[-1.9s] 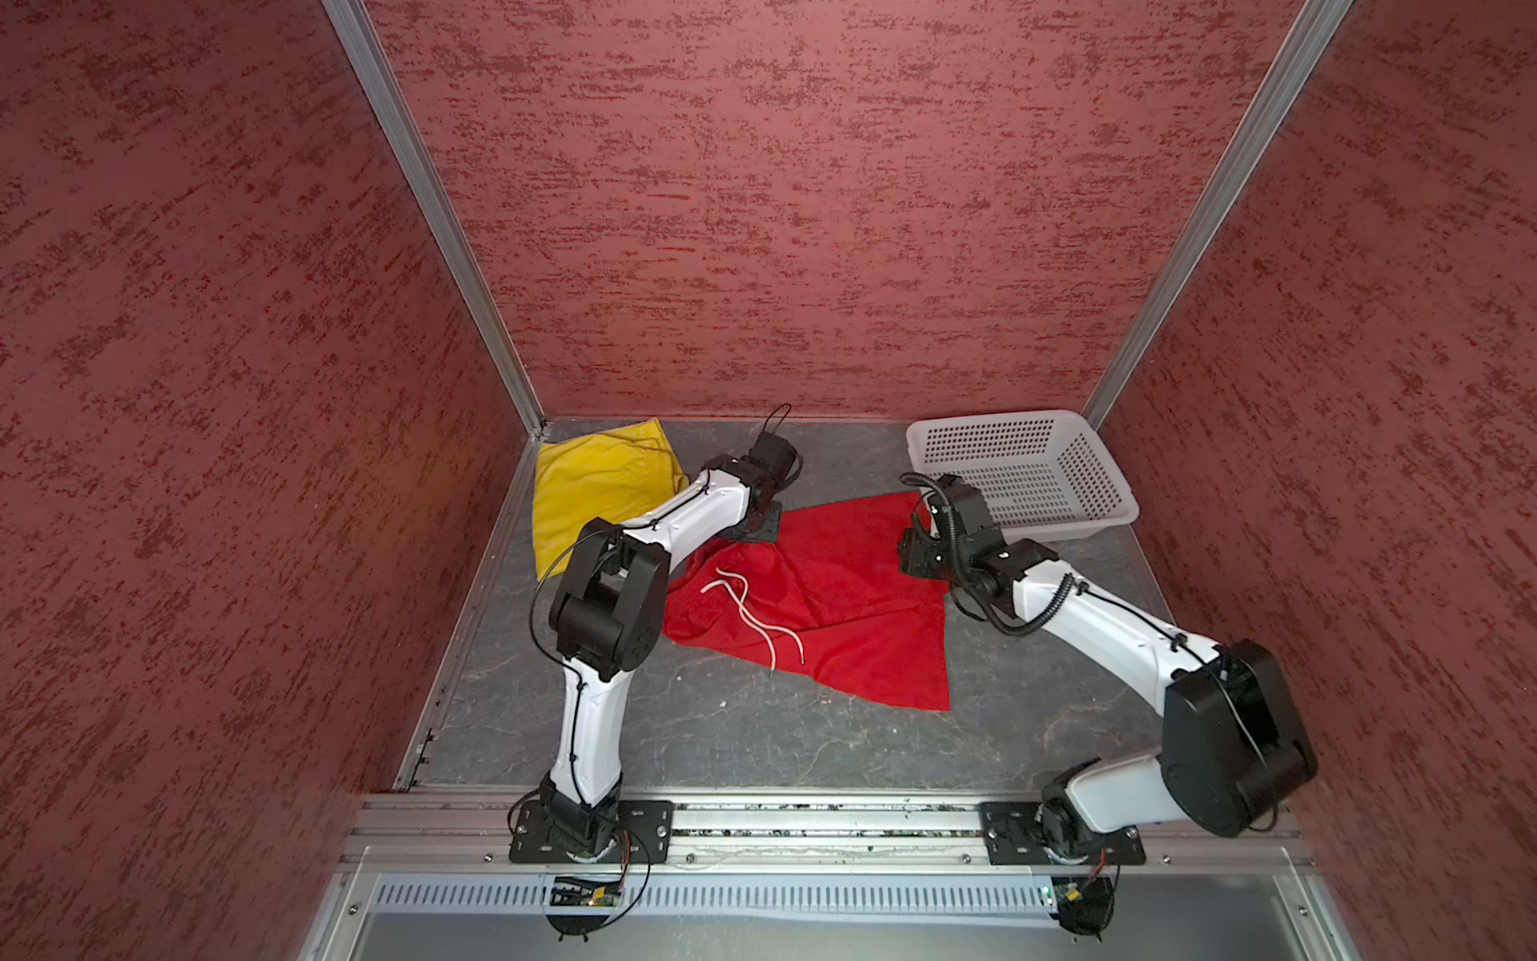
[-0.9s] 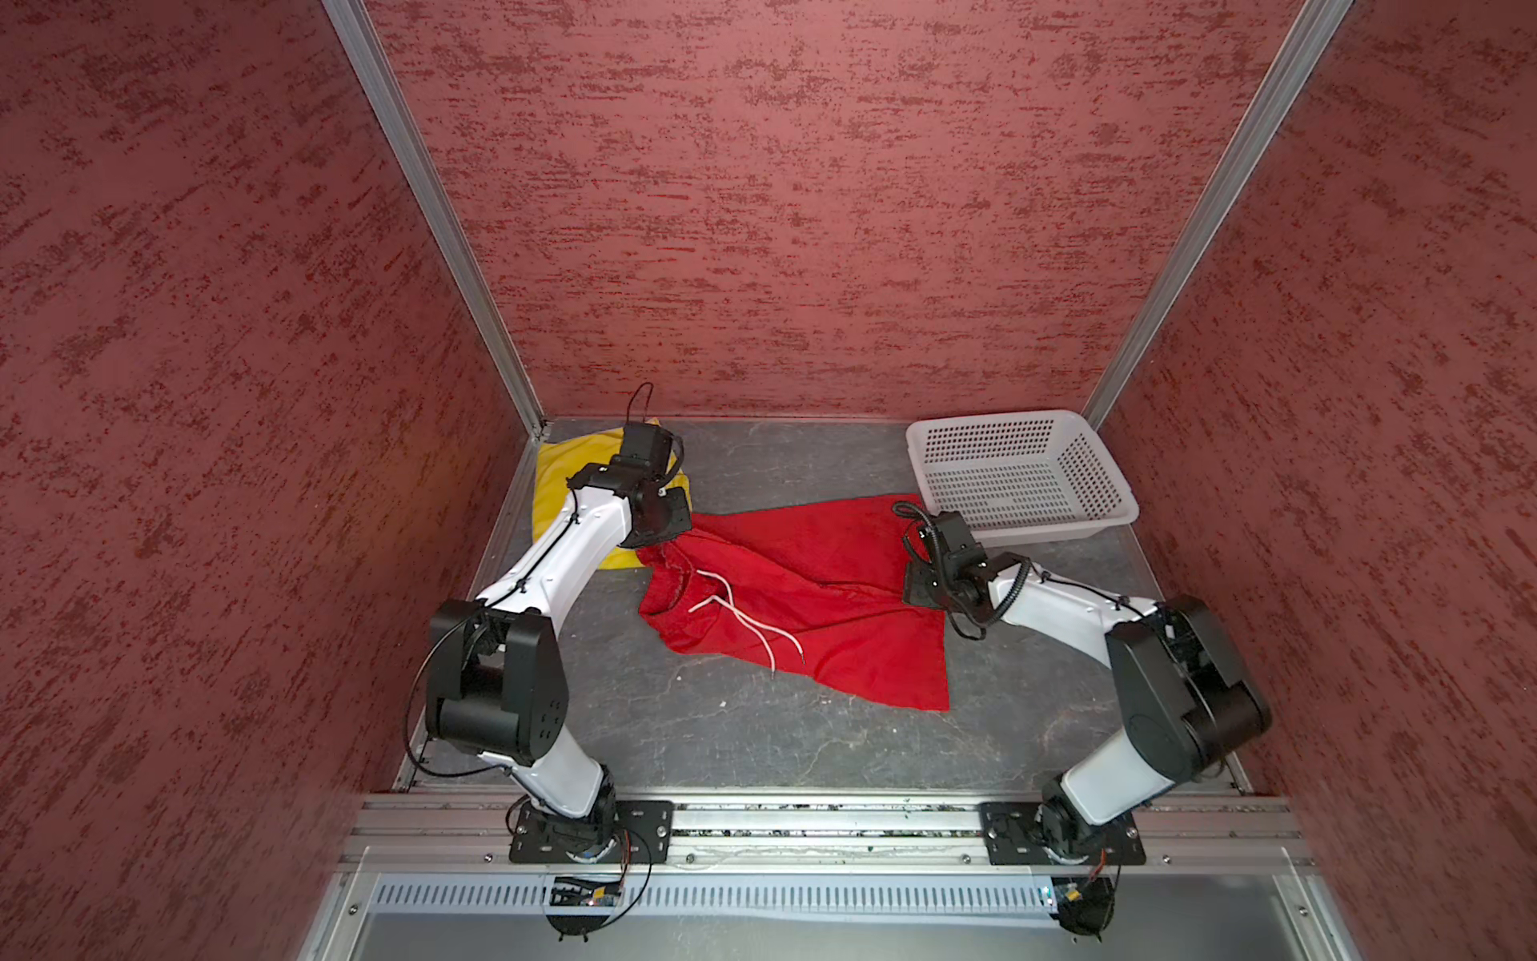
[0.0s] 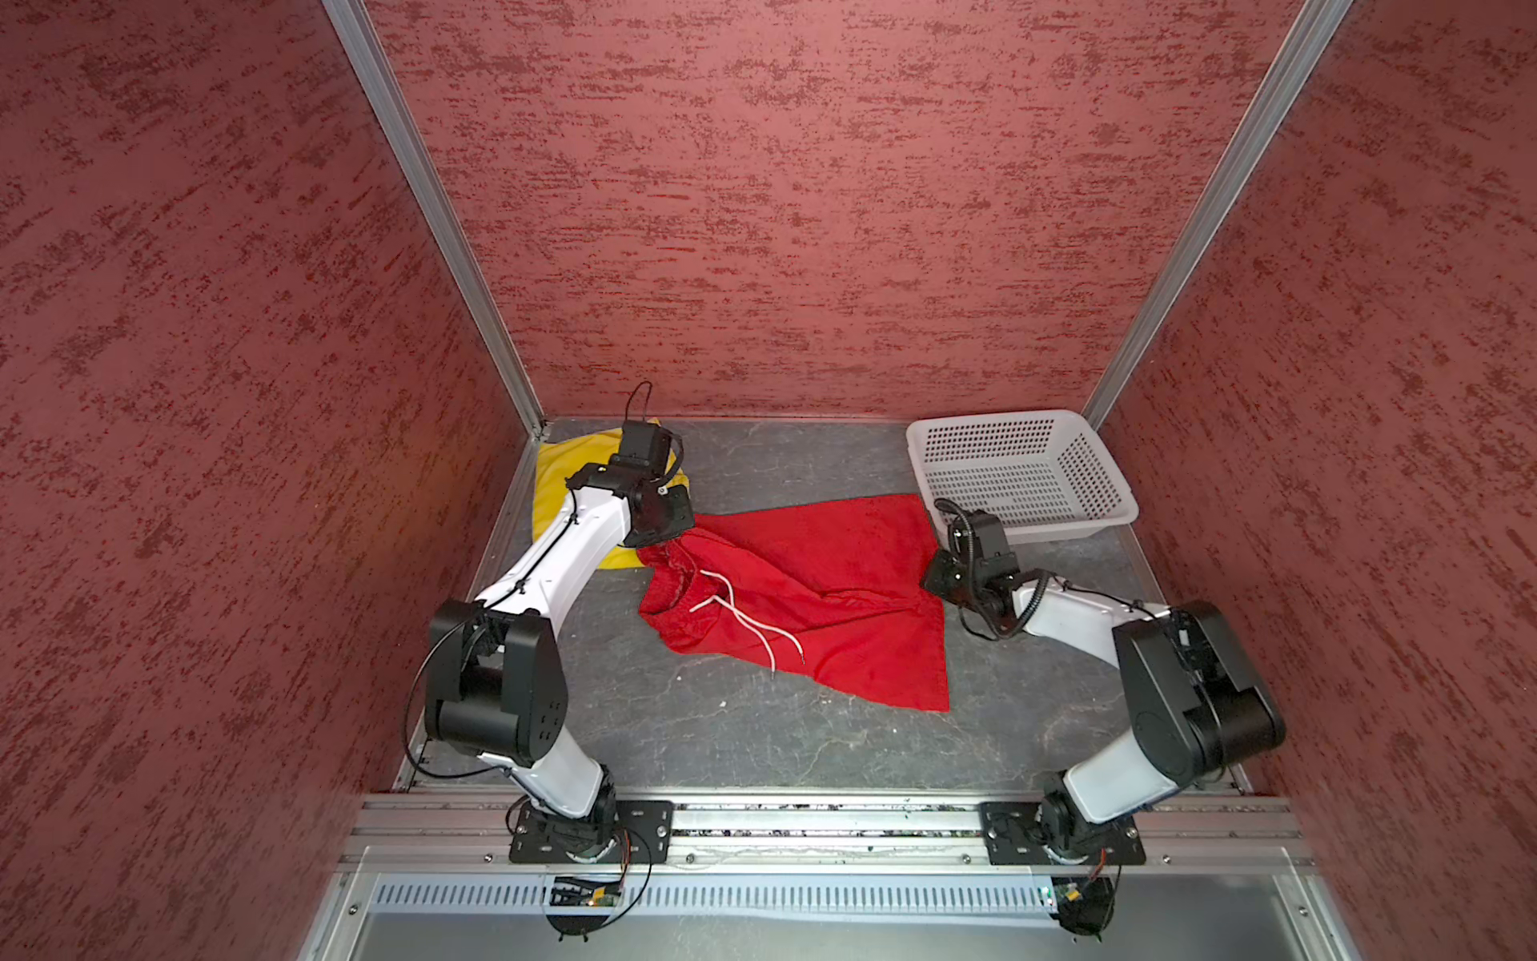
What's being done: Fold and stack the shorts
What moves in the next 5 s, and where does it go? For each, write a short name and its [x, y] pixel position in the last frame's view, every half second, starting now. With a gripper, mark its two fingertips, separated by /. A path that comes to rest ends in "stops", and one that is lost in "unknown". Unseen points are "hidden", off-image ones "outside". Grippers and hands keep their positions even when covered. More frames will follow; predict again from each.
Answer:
red shorts: [812, 593] [785, 584] [770, 587] [768, 589] [768, 590] [790, 562] [842, 490] [891, 495] [817, 538] [773, 561] [769, 566]
robot's left gripper: [672, 526]/[674, 525] [656, 477]/[659, 476] [654, 494]/[657, 493] [654, 498]/[657, 497] [654, 501]/[657, 500] [646, 477]/[648, 476] [679, 374]/[682, 373] [748, 352]/[751, 351] [653, 443]/[655, 442] [622, 476]/[625, 474] [574, 453]/[597, 428]
robot's right gripper: [928, 575]/[929, 575] [965, 496]/[966, 496] [936, 592]/[961, 604] [900, 574]/[923, 586] [902, 571]/[903, 571] [955, 455]/[956, 455] [1130, 340]/[1131, 341] [1250, 259]/[1252, 260] [971, 350]/[972, 350] [896, 373]/[906, 379] [889, 376]/[910, 384]

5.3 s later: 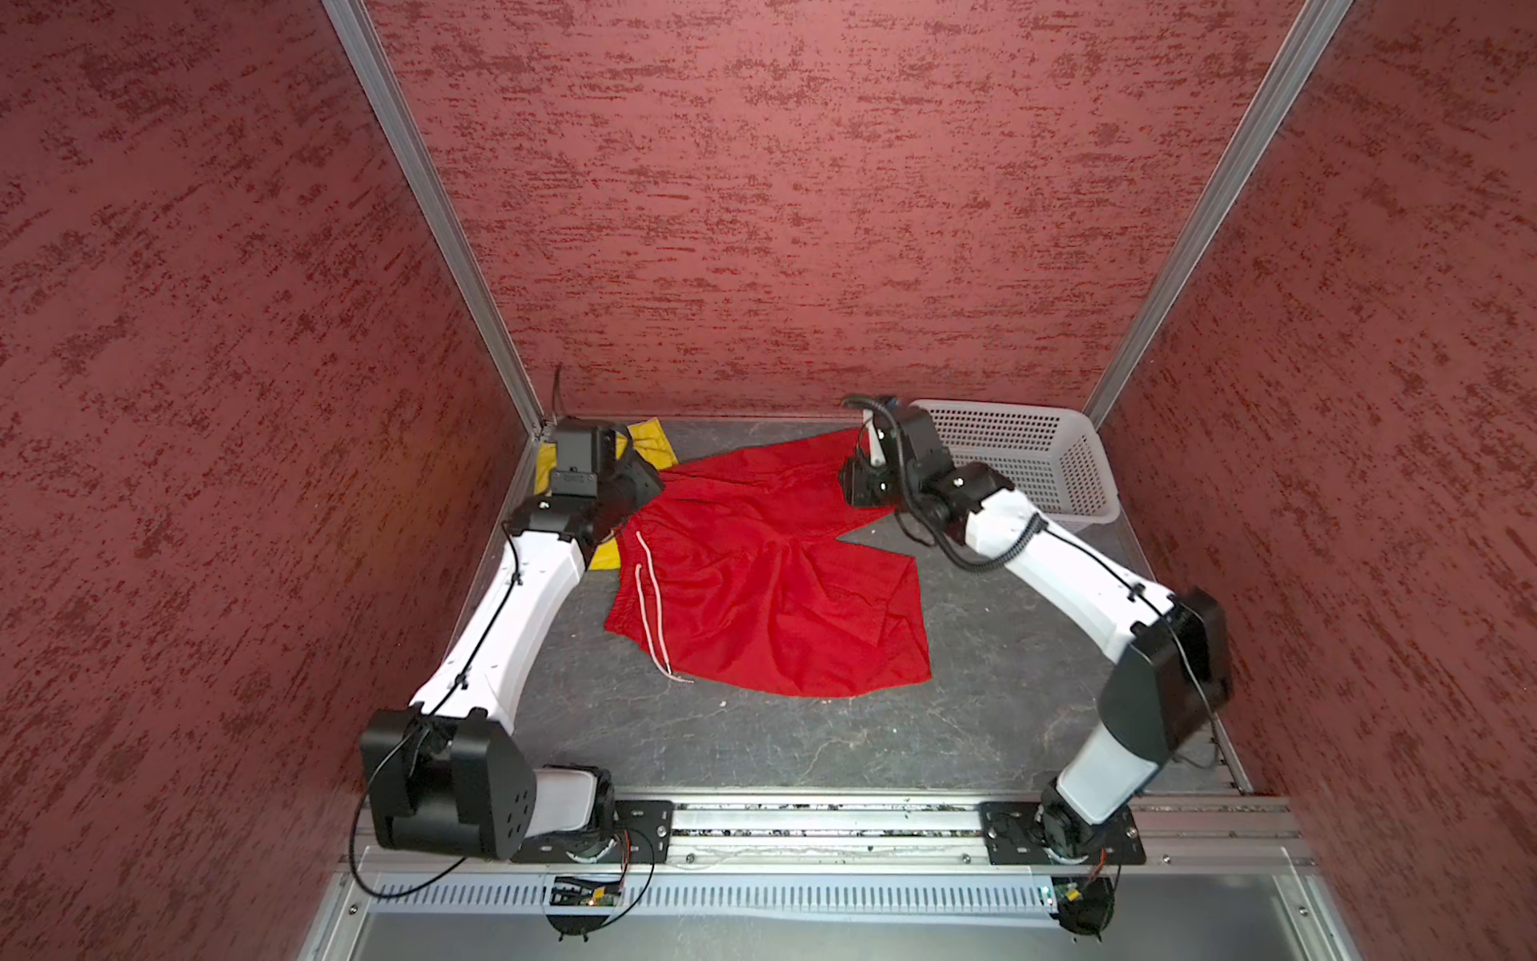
red shorts: [766, 569] [766, 565] [766, 565] [769, 559] [771, 555] [771, 555] [773, 555] [795, 555] [800, 553] [794, 562] [793, 563]
robot's left gripper: [626, 489]/[651, 470] [697, 617]/[710, 611] [703, 631]/[714, 625] [713, 624]/[723, 619] [719, 618]/[728, 612] [719, 617]/[728, 612] [719, 617]/[728, 612] [721, 612]/[729, 608] [722, 610]/[730, 606] [705, 630]/[722, 622] [698, 628]/[718, 618]
robot's right gripper: [843, 474]/[872, 473] [875, 626]/[903, 631] [855, 614]/[879, 624] [866, 603]/[866, 603] [876, 561]/[893, 572] [873, 588]/[889, 598] [875, 590]/[876, 590] [919, 558]/[920, 558] [900, 485]/[915, 495] [888, 490]/[910, 498] [884, 640]/[907, 645]

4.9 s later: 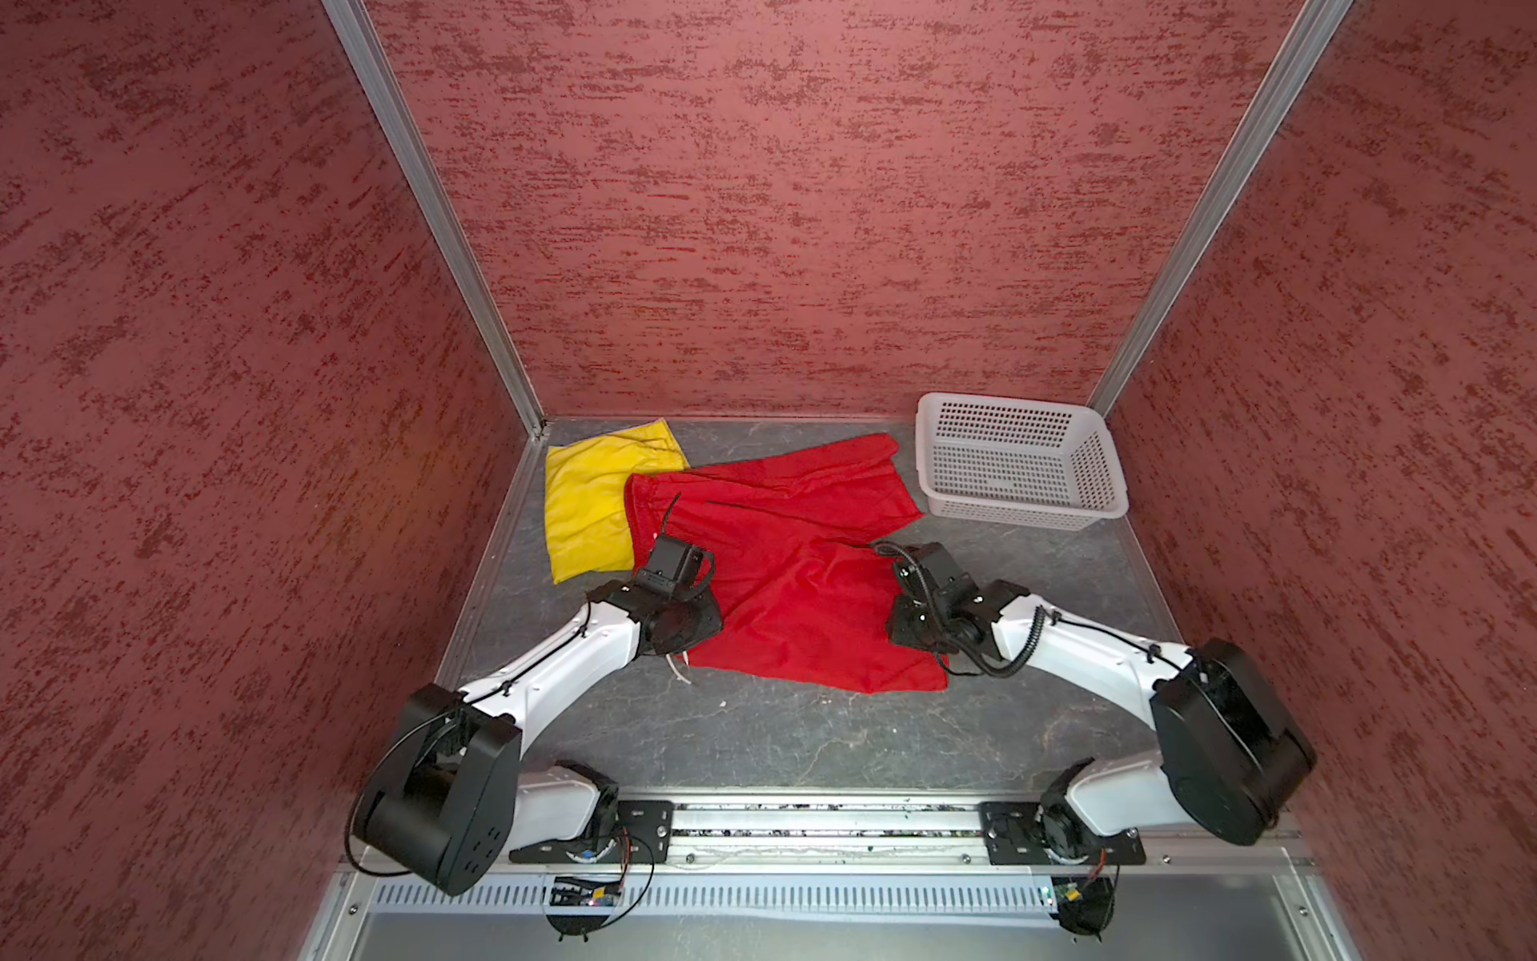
robot's left gripper: [698, 630]/[719, 620] [718, 590]/[739, 581] [719, 629]/[738, 622] [747, 662]/[765, 657] [741, 673]/[760, 668] [742, 670]/[760, 664] [739, 653]/[776, 641] [683, 533]/[704, 523] [710, 531]/[726, 523] [685, 503]/[699, 494] [625, 476]/[637, 464]
robot's right gripper: [885, 627]/[909, 632] [913, 687]/[936, 695] [949, 640]/[971, 651] [924, 580]/[938, 588] [917, 552]/[930, 562] [941, 547]/[942, 547] [953, 541]/[964, 548] [899, 461]/[914, 465] [859, 489]/[868, 490] [837, 461]/[849, 463] [826, 443]/[840, 447]

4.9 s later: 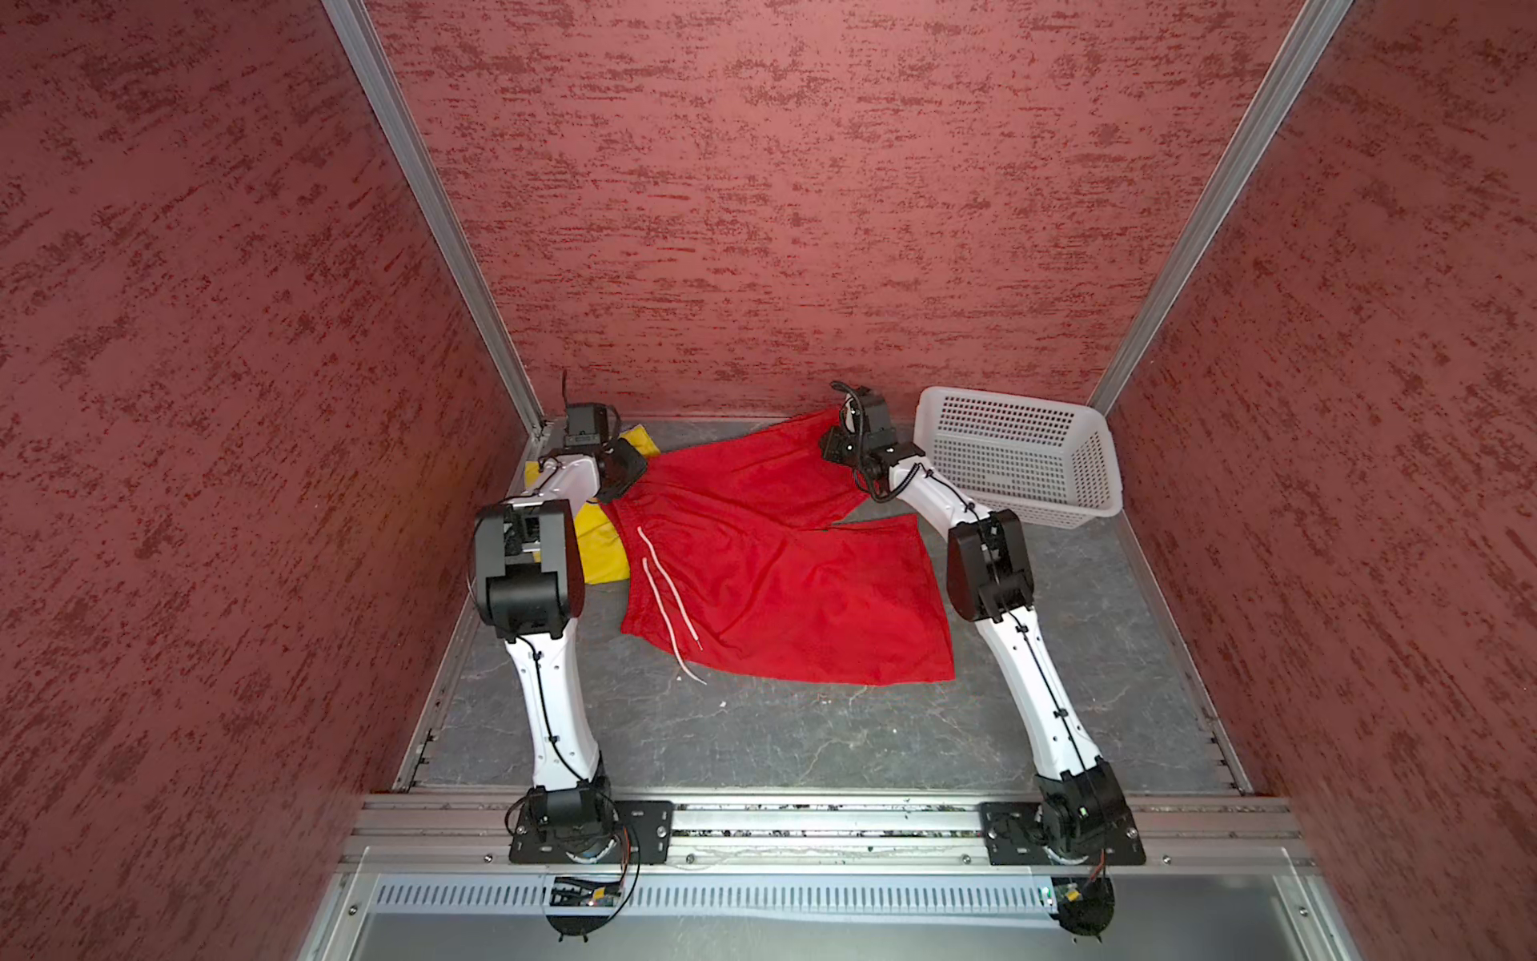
red shorts: [776, 555] [776, 556] [781, 559] [785, 574] [786, 574] [788, 575] [788, 577] [788, 577] [790, 579] [794, 582] [801, 587]
white plastic basket: [1016, 454] [1016, 454] [1018, 455] [1037, 461] stops
robot's left gripper: [629, 477]/[641, 465] [640, 477]/[663, 452] [666, 483]/[695, 458] [707, 502]/[727, 491] [780, 448]/[797, 442] [780, 457]/[791, 452] [751, 451]/[762, 446] [793, 445]/[807, 439] [822, 515]/[834, 510] [842, 531]/[853, 527] [852, 541]/[865, 536]
robot's right gripper: [824, 437]/[836, 441] [848, 464]/[865, 468] [878, 509]/[895, 513] [912, 542]/[930, 548] [876, 483]/[898, 489] [869, 499]/[888, 505] [880, 529]/[898, 537] [874, 448]/[895, 455] [866, 459]/[866, 460] [866, 452]/[867, 453] [887, 435]/[888, 435]

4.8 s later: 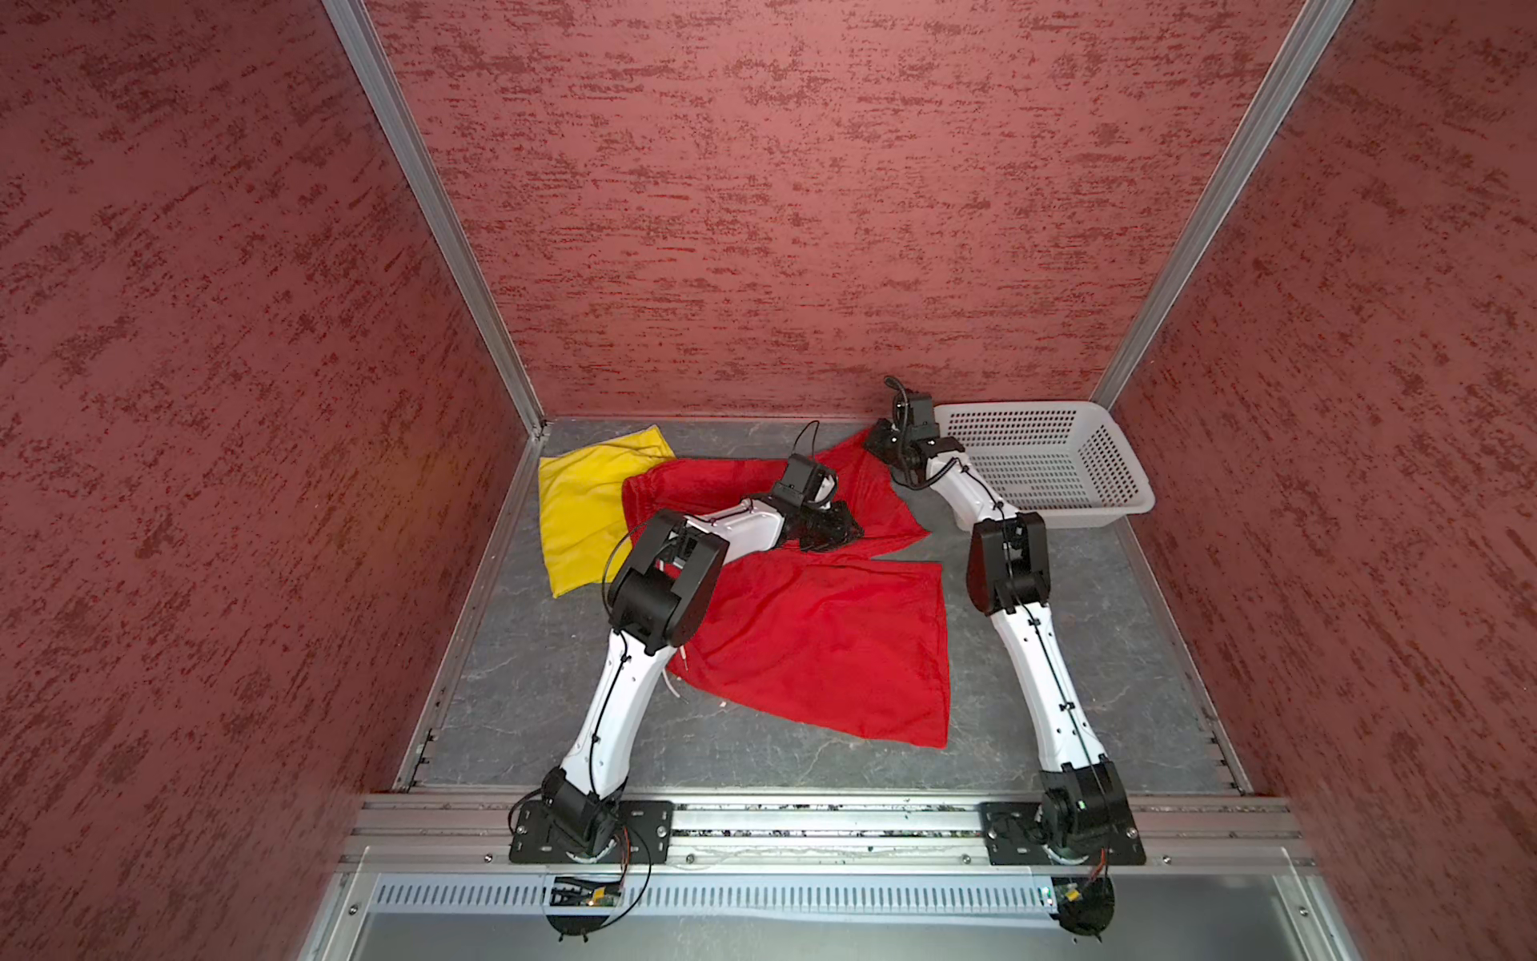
red shorts: [800, 586] [802, 589] [799, 588] [797, 585] [796, 582] [795, 580] [792, 574] [802, 548] [829, 526] [815, 516] [800, 514]
robot's left gripper: [851, 540]/[862, 536] [850, 538]/[878, 529] [787, 487]/[812, 480] [676, 636]/[681, 633] [634, 642]/[654, 628] [635, 648]/[657, 629] [648, 635]/[650, 634] [659, 592]/[661, 591] [664, 544]/[665, 543] [659, 496]/[661, 495] [653, 501]/[655, 501]
robot's right gripper: [875, 438]/[875, 438] [892, 440]/[893, 441] [889, 456]/[901, 461] [908, 642]/[930, 641] [922, 720]/[949, 719] [927, 757]/[964, 755] [948, 718]/[949, 718] [998, 666]/[998, 666] [1017, 538]/[1018, 538] [962, 439]/[963, 440] [902, 419]/[903, 419]

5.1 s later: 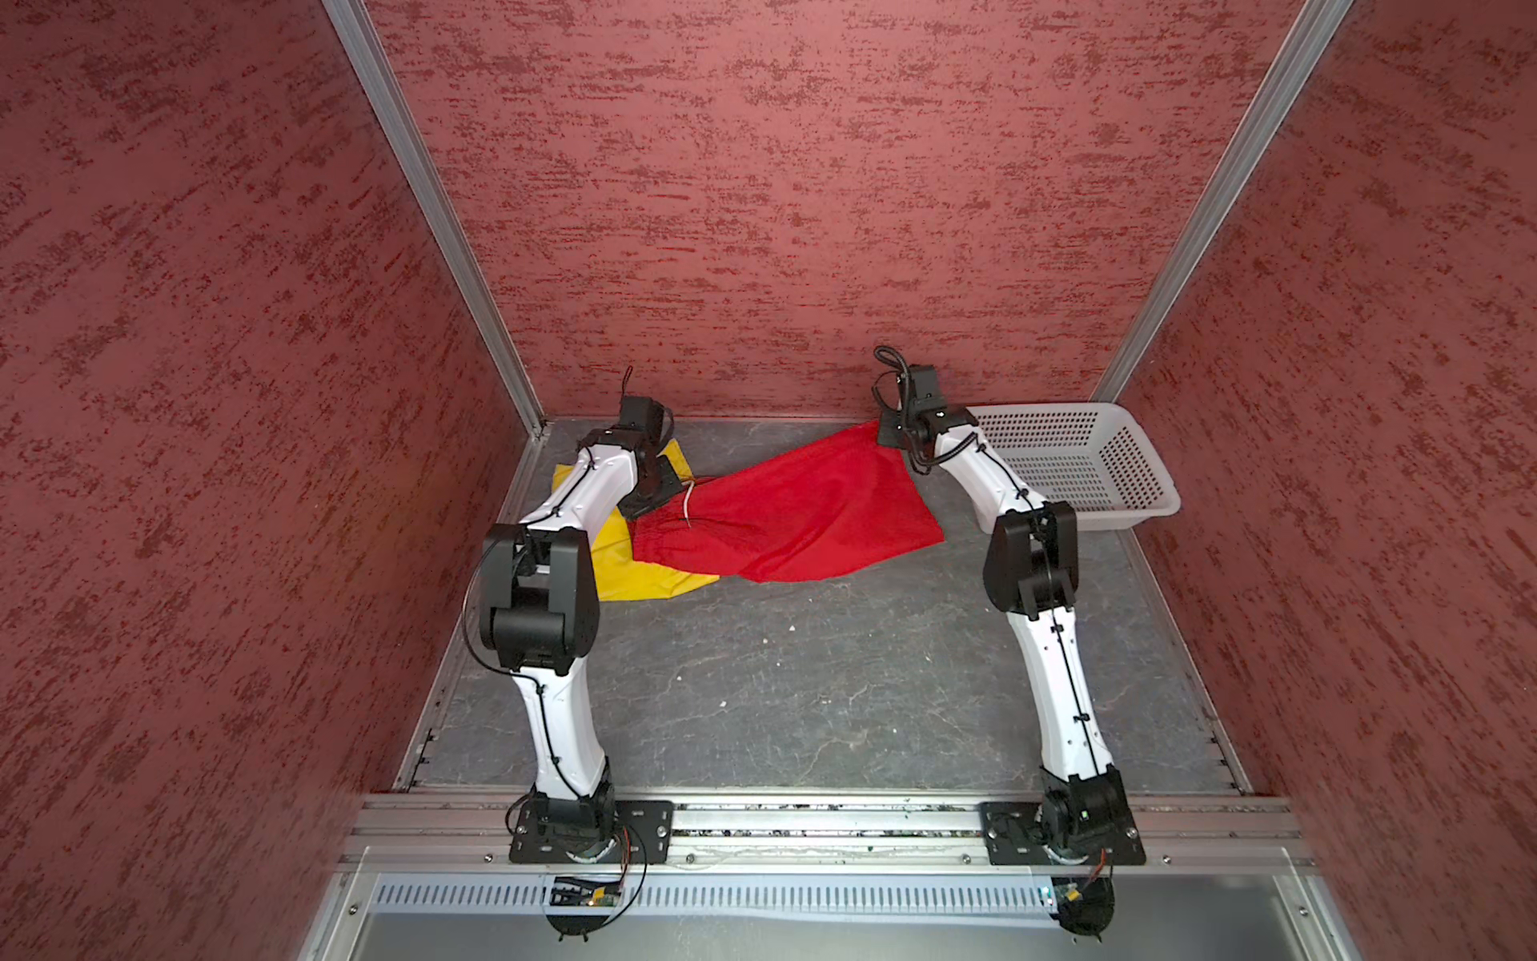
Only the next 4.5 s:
red shorts: [797, 514] [795, 517] [792, 517] [783, 517] [785, 523] [785, 535] [783, 545] stops
yellow shorts: [629, 526] [629, 526] [629, 526] [629, 526] [626, 531] [620, 545] [615, 560] stops
robot's left gripper: [653, 501]/[654, 500] [628, 510]/[660, 495] [582, 499]/[619, 475] [624, 539]/[657, 517] [654, 560]/[657, 559] [653, 598]/[655, 597] [642, 583]/[668, 570] [788, 529]/[789, 529] [796, 520]/[797, 520] [770, 459]/[771, 459]
robot's right gripper: [898, 428]/[899, 428] [877, 441]/[900, 445] [854, 416]/[896, 415] [766, 492]/[801, 481] [749, 518]/[783, 507] [814, 526]/[847, 530] [839, 544]/[872, 551] [856, 547]/[879, 554] [855, 531]/[855, 531] [862, 558]/[863, 558]

